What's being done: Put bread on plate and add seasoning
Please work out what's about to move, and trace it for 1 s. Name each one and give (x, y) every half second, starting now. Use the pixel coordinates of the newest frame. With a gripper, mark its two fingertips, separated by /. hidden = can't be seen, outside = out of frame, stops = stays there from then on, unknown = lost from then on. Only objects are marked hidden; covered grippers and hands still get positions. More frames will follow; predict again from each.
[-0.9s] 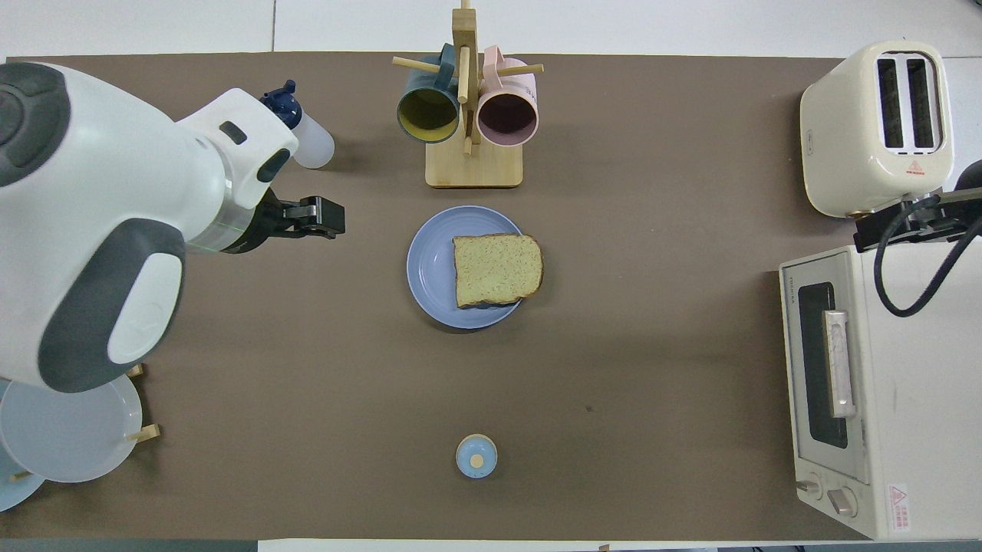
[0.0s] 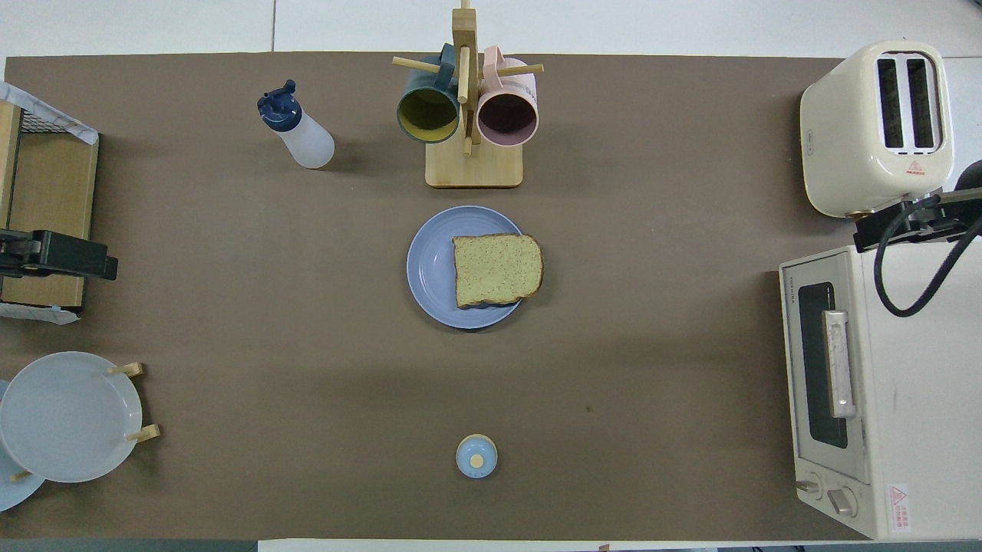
robot's left gripper: (101, 266)/(12, 266) (111, 272)/(20, 271) (123, 273)/(37, 274)

